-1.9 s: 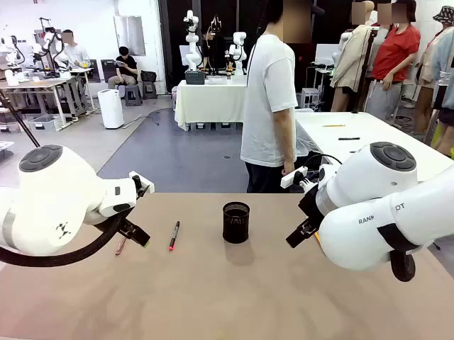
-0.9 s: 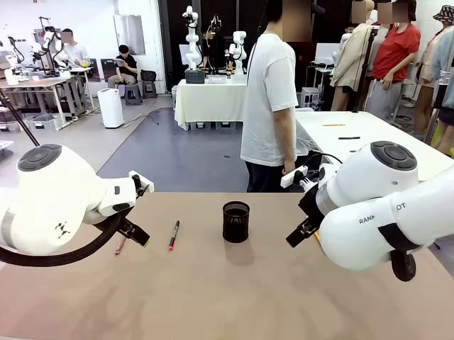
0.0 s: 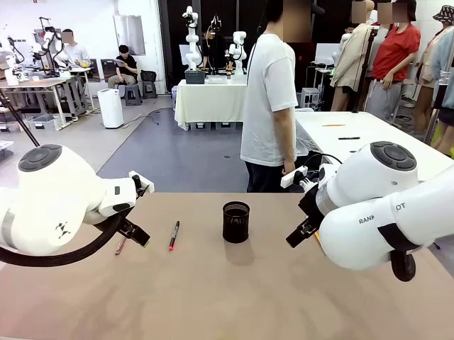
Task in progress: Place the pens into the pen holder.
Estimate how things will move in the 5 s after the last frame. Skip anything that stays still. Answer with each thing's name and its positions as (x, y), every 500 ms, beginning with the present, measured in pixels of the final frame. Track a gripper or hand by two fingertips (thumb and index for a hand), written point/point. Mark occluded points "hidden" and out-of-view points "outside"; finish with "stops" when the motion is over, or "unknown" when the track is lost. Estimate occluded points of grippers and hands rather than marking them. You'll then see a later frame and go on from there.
robot's left gripper: (145, 244)/(122, 229) (145, 231)/(125, 216) (118, 177)/(102, 162) (84, 172)/(80, 158) (79, 174)/(78, 162) (73, 171)/(73, 155) (62, 162)/(62, 145) (65, 161)/(65, 145) stops
robot's right gripper: (315, 225)/(292, 241) (312, 209)/(290, 223) (343, 169)/(324, 182) (375, 137)/(364, 148) (384, 132)/(378, 145) (380, 128)/(375, 141) (388, 120)/(390, 130) (400, 118)/(403, 127) (401, 118)/(404, 127) (401, 118)/(404, 127) (389, 120)/(395, 129)

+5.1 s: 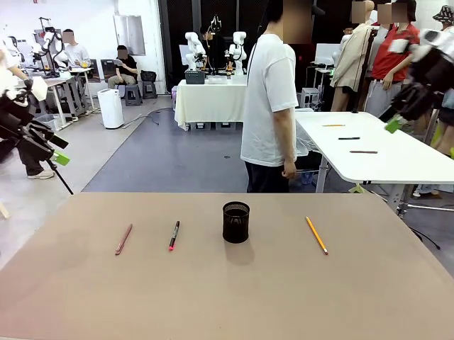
yellow pencil: (316, 235) (316, 235) (316, 235) (316, 235) (316, 235) (316, 235) (316, 235) (316, 235) (316, 236) (315, 232) (298, 182)
black marker with pink end: (349, 138) (349, 138) hidden hidden hidden hidden hidden hidden hidden (306, 113) hidden
yellow pencil: (333, 125) (333, 125) hidden hidden hidden hidden (304, 118) hidden hidden hidden hidden
hand on the left: (296, 176)/(290, 178) (292, 176)/(286, 178) (287, 176)/(281, 178) (288, 176)/(282, 178) (294, 173)/(288, 175) (299, 164)/(294, 167) (305, 156)/(300, 160) (328, 123)/(328, 128) (350, 128)/(352, 135) (342, 127)/(344, 134) (323, 111)/(325, 117)
hand on the right: outside (314, 114)/(313, 119) (326, 120)/(331, 123) (328, 120)/(333, 124) (326, 117)/(330, 121) (319, 114)/(320, 119) (312, 111)/(311, 116) (312, 110)/(311, 115) (306, 112)/(305, 117) (307, 110)/(306, 115) outside
robot's right gripper: (382, 121)/(387, 130) (346, 158)/(334, 171) (348, 206)/(330, 219) (346, 206)/(327, 219) (328, 205)/(305, 212) (329, 217)/(305, 223) (331, 225)/(305, 228) (322, 225)/(306, 226) (315, 224)/(312, 224) (314, 221)/(312, 221) (289, 166)/(288, 165)

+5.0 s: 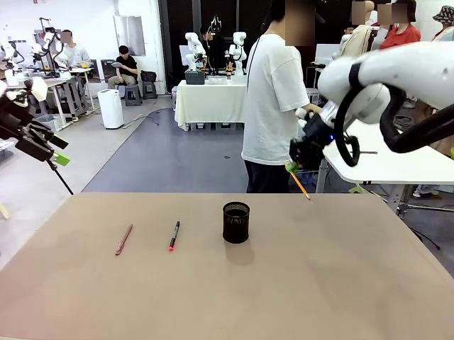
yellow pencil: (298, 182) (243, 141) (240, 140) (236, 149) (231, 165) (227, 178) (229, 186) (230, 197) (230, 209) stops
hand on the left: (323, 111)/(325, 117) outside outside outside outside outside outside outside (302, 115)/(304, 120) (265, 140)/(262, 145) (262, 149)/(256, 157)
hand on the right: outside outside outside outside outside outside outside outside (302, 113)/(304, 118) (292, 125)/(291, 132) (300, 132)/(297, 138)
robot's right gripper: (289, 166)/(288, 165) (243, 128)/(242, 128) (238, 125)/(238, 125) (244, 137)/(244, 137) (240, 157)/(240, 158) (225, 167)/(225, 168) (228, 173)/(228, 174) (231, 175)/(231, 177) (236, 173)/(237, 178) (244, 166)/(246, 173) (244, 168)/(247, 174)

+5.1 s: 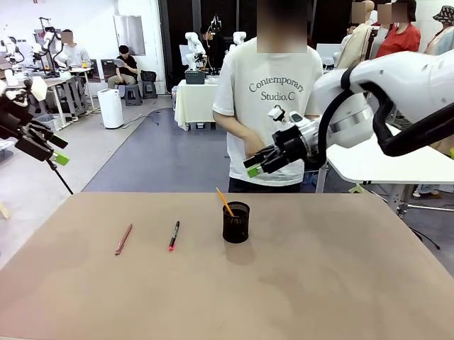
black marker with pink end: hidden hidden (282, 135) (257, 136) (235, 155) (234, 188) (236, 212) (239, 221) stops
yellow pencil: hidden hidden hidden (269, 138) (282, 148) (283, 151) (282, 153) (266, 149) (253, 149) (238, 155) (232, 186)
dusty pink pen: hidden hidden (285, 134) (270, 136) (284, 143) (286, 143) (287, 143) (272, 139) (267, 139) (284, 144) (286, 146)
hand on the left: (261, 151)/(255, 159) (270, 137)/(266, 148) (274, 128)/(272, 139) (256, 132)/(253, 137) (232, 139)/(228, 144) (233, 176)/(234, 183) (239, 190)/(235, 193) (261, 134)/(264, 139) (252, 133)/(251, 140) (235, 138)/(233, 143) (231, 166)/(229, 170)
hand on the right: (302, 133)/(298, 140) (292, 133)/(289, 139) (281, 133)/(277, 139) (267, 137)/(260, 141) (282, 145)/(273, 148) (285, 145)/(277, 149) (285, 145)/(277, 149) (266, 142)/(260, 148) (263, 144)/(256, 149) (283, 146)/(280, 153) (285, 142)/(283, 148)
robot's left gripper: (65, 162)/(65, 145) (65, 162)/(65, 145) (65, 162)/(65, 145) (65, 162)/(65, 145) (65, 162)/(65, 145) (65, 162)/(65, 145) (68, 163)/(64, 147) (94, 184)/(80, 170) (117, 198)/(105, 187) (119, 195)/(102, 184) (136, 208)/(110, 198)
robot's right gripper: (247, 166)/(250, 173) (279, 140)/(283, 150) (326, 135)/(336, 143) (360, 115)/(365, 124) stops

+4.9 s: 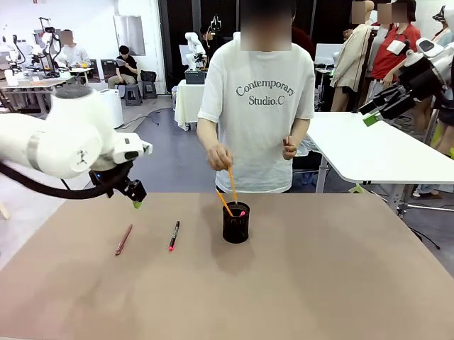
dusty pink pen: (123, 239) (123, 239) (123, 239) (123, 239) (123, 239) (123, 239) (123, 239) (123, 239) (121, 239) (128, 208) (152, 184)
yellow pencil: (232, 183) (233, 201) (233, 212) stops
dusty pink pen: (287, 145) (283, 148) (276, 149) (262, 149) (242, 158) (238, 193) (237, 212) stops
hand on the left: (231, 163)/(228, 168) (231, 176)/(234, 180) (241, 170)/(245, 174) (257, 142)/(258, 147) (239, 145)/(236, 149) (238, 179)/(235, 184) (239, 167)/(234, 171) (253, 161)/(248, 166) (226, 188)/(221, 192) (226, 188)/(222, 191) outside
hand on the right: (285, 142)/(284, 148) (282, 144)/(282, 150) (276, 145)/(275, 151) (269, 146)/(267, 150) (276, 149)/(280, 155) (278, 151)/(283, 157) (287, 152)/(291, 158) (299, 170)/(299, 177) (309, 191)/(312, 196) (302, 189)/(306, 195) outside
robot's left gripper: (137, 205)/(112, 195) (139, 226)/(111, 217) (146, 230)/(120, 225) (143, 226)/(119, 221) (142, 229)/(118, 223) (139, 230)/(115, 226) (137, 233)/(119, 230) (130, 233)/(125, 233) (128, 233)/(125, 233) (134, 203)/(132, 204) (161, 176)/(159, 177)

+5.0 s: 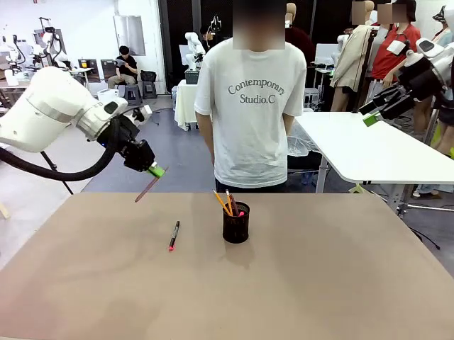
dusty pink pen: (152, 184) (157, 169) (158, 167) (174, 170) (214, 170) (240, 185) (243, 192) (242, 195) (242, 199) (241, 216) (240, 216)
robot's left gripper: (161, 176)/(159, 177) (164, 156)/(164, 157) (163, 155)/(164, 156) (174, 156)/(174, 157) (220, 159)/(220, 159) (243, 172)/(243, 171) (247, 180)/(247, 179) (245, 183)/(244, 182) (245, 183)/(244, 182) (245, 186)/(244, 181) (243, 185)/(241, 174)

